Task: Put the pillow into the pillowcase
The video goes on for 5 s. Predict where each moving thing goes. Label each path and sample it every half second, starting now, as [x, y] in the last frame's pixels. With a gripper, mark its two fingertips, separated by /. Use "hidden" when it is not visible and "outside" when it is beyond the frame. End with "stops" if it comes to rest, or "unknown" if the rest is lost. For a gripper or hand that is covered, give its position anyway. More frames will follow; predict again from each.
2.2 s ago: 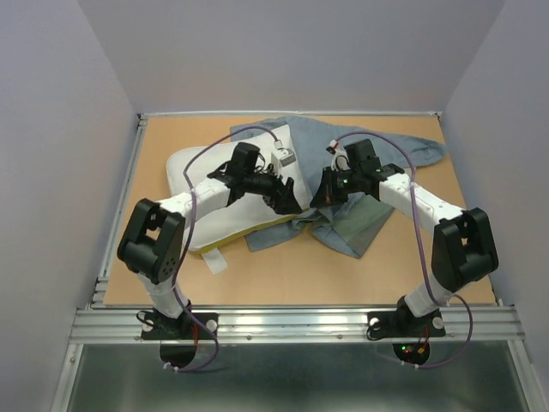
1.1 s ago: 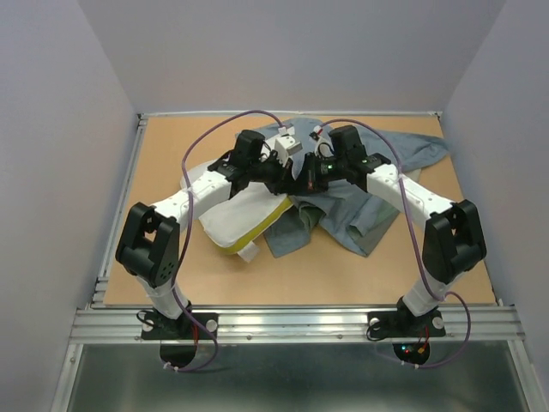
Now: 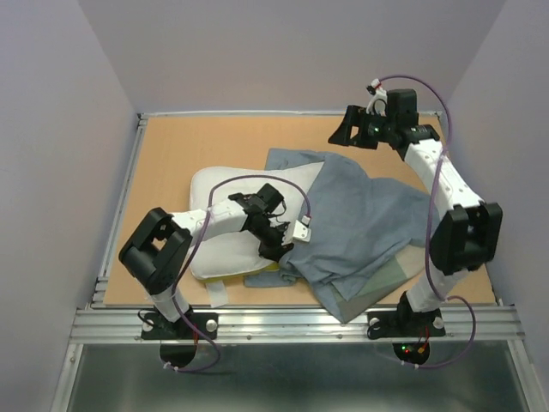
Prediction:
white pillow with yellow edge: [260, 221] [260, 185] [259, 178] [250, 167] [250, 165] [250, 173] [248, 187] [256, 233] stops
blue-grey pillowcase: [353, 228] [344, 221] [345, 217] [337, 216] [330, 216] [330, 216] [336, 221] [359, 230] [359, 230] [359, 231] [363, 233]
robot's left gripper: [285, 259]/[284, 263] [263, 184]/[268, 202] [262, 200]/[266, 216] [255, 165]/[262, 185] [258, 167]/[266, 182] [247, 135]/[261, 150] [267, 186]/[271, 194] [257, 140]/[266, 161] [261, 178]/[265, 195] [265, 184]/[267, 193] [272, 191]/[272, 191]
robot's right gripper: [328, 139]/[346, 141] [318, 155]/[334, 154] [318, 151]/[331, 149] [318, 152]/[328, 150] [318, 152]/[328, 150] [317, 152]/[324, 151] [313, 157]/[315, 156] [305, 167]/[305, 167] [301, 168]/[308, 166] [293, 160]/[303, 159] [294, 165]/[294, 165]

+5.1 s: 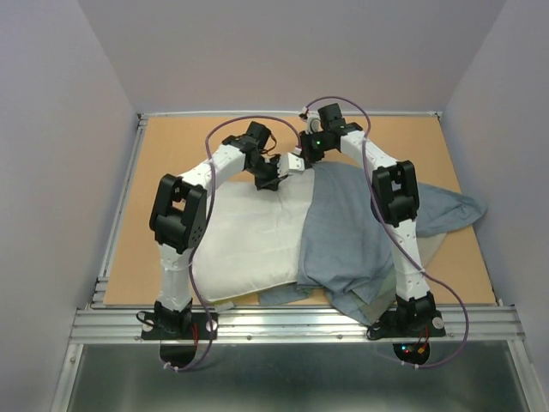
white pillow with yellow edge: [260, 234] [279, 235] [288, 248] [293, 266] [276, 255] [266, 237] [316, 253] [316, 253] [315, 254] [315, 258] [317, 264]
blue-grey pillowcase: [364, 233] [371, 218] [367, 209] [377, 227] [357, 213] [338, 186] [375, 207] [380, 204] [380, 205] [374, 209] [372, 219]
robot's left gripper: [278, 189]/[278, 189] [309, 174]/[309, 174] [306, 183]/[306, 183] [300, 209]/[300, 209] [267, 194]/[267, 194] [270, 186]/[270, 186] [285, 175]/[295, 180] [280, 209]/[291, 215] [285, 214]/[289, 216] [299, 198]/[299, 198] [281, 199]/[290, 202]
robot's right gripper: [293, 165]/[293, 165] [268, 144]/[268, 144] [256, 144]/[256, 144] [307, 135]/[326, 142] [347, 173]/[372, 165] [374, 151]/[396, 147] [345, 169]/[361, 162] [333, 181]/[342, 173] [335, 183]/[335, 183] [304, 190]/[304, 190] [314, 206]/[327, 192]

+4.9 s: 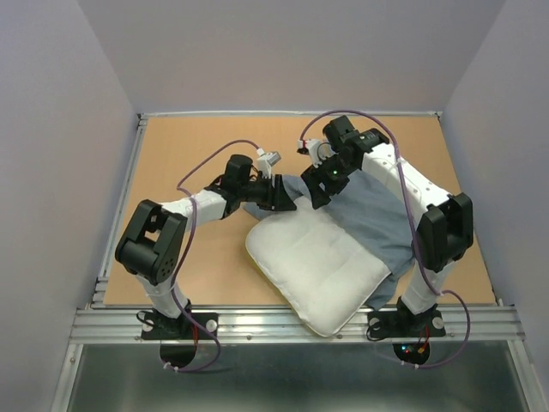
white pillow with yellow edge: [317, 264] [317, 264] [317, 265] [323, 247] [331, 226] [324, 223] [321, 216] [310, 194] [309, 173] [310, 173] [308, 179]
blue-grey pillowcase: [372, 220] [371, 215] [375, 211] [362, 191] [336, 164] [330, 156] [330, 155] [329, 155] [321, 166] [321, 166] [321, 173]
robot's left gripper: [289, 205]/[296, 206] [257, 173]/[273, 179] [264, 180]/[280, 185] [265, 204]/[265, 204] [242, 196]/[242, 196] [242, 186]/[242, 186] [240, 183]/[242, 183] [218, 174]/[229, 192] [281, 215]/[279, 236] [294, 206]/[294, 207] [283, 236]/[283, 236]
robot's right gripper: [313, 207]/[325, 195] [298, 215]/[306, 192] [300, 222]/[301, 214] [314, 192]/[314, 192] [309, 187]/[321, 164] [303, 255]/[311, 226] [317, 261]/[323, 243] [304, 195]/[305, 195] [307, 173]/[307, 173] [309, 175]/[310, 174] [296, 199]/[296, 199]

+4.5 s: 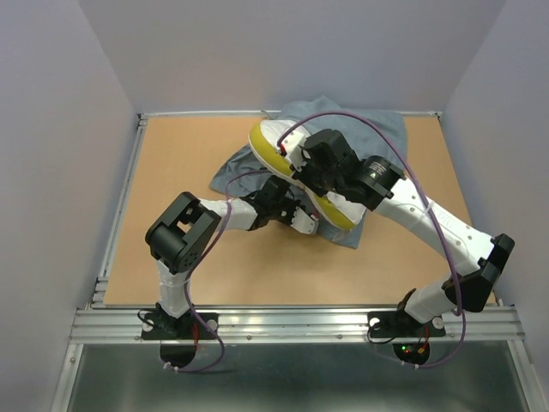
white pillow with yellow edge: [310, 173] [308, 179] [305, 184] [306, 179] [315, 161] [318, 163] [336, 166] [353, 175] [365, 175] stops
blue-grey pillowcase: [321, 166] [321, 173] [321, 180] [320, 180] [319, 176] [323, 182] [339, 183] [358, 189] [369, 196] stops
robot's left gripper: [294, 206]/[294, 207] [283, 236]/[283, 236] [269, 258]/[269, 258] [269, 252]/[269, 252] [268, 248]/[268, 248] [262, 256]/[262, 256] [262, 248]/[262, 248] [260, 245]/[260, 245] [263, 211]/[265, 239] [282, 184]/[298, 198] [286, 192]/[286, 192]
robot's right gripper: [309, 175]/[310, 174] [296, 199]/[296, 199] [290, 210]/[290, 209] [302, 183]/[302, 182] [314, 165]/[314, 164] [318, 179]/[319, 178] [349, 182]/[350, 181] [359, 195]/[359, 194] [367, 199]/[367, 198] stops

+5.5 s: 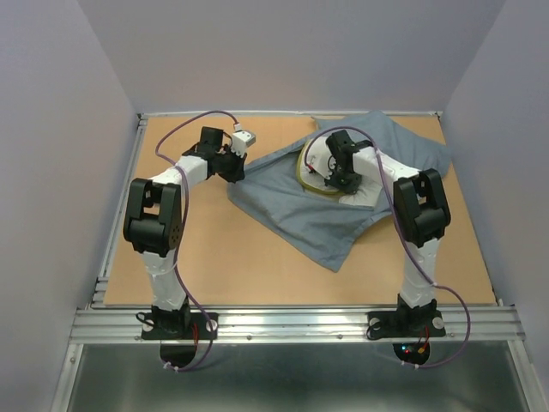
white pillow with yellow edge: [355, 165] [354, 164] [346, 152] [353, 154] [359, 158] [363, 161] [363, 161] [363, 161] [363, 161] [364, 166] [367, 176]
blue-grey pillowcase: [340, 182] [339, 181] [330, 166] [340, 171] [348, 175] [353, 177] [353, 177] [353, 177] [353, 177] [358, 181] [364, 192]
robot's left gripper: [242, 177]/[242, 177] [241, 178]/[241, 178] [221, 170]/[221, 170] [221, 177]/[224, 181] [262, 157]/[266, 170] [308, 196]/[307, 204] [324, 187]/[323, 193] [330, 188]/[327, 195] [325, 200]/[325, 200] [313, 184]/[313, 184] [310, 181]/[307, 192]
robot's right gripper: [356, 193]/[356, 192] [362, 190]/[362, 189] [360, 162]/[361, 162] [362, 178]/[362, 178] [370, 187]/[371, 186] [370, 188]/[370, 187] [370, 189]/[370, 188] [369, 189]/[370, 189] [369, 190]/[370, 189] [368, 194]/[369, 193] [359, 212]/[360, 210]

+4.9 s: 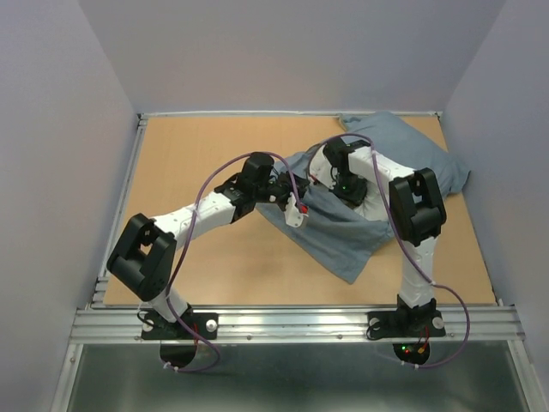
white pillow with yellow edge: [367, 175] [367, 178] [367, 179] [365, 176] [357, 177] [350, 180] [344, 187] [345, 194] stops
blue-grey pillowcase: [365, 191] [362, 195] [361, 198] [361, 198] [357, 201] [353, 205] [348, 215] stops
robot's left gripper: [310, 183]/[307, 190] [326, 196]/[316, 215] [338, 211]/[336, 215] [334, 192]/[334, 192] [328, 184]/[328, 184] [316, 194]/[316, 194] [309, 215]/[309, 215] [299, 212]/[298, 216] [267, 169]/[274, 174] [279, 190]/[286, 190] [276, 186]/[291, 186]
robot's right gripper: [360, 208]/[360, 207] [358, 214]/[359, 212] [357, 217]/[357, 215] [342, 212]/[343, 211] [323, 205]/[337, 197] [350, 191]/[361, 183] [322, 163]/[340, 150] [311, 196]/[315, 193] [310, 196]/[313, 194] [312, 198]/[314, 197] [313, 200]/[315, 199]

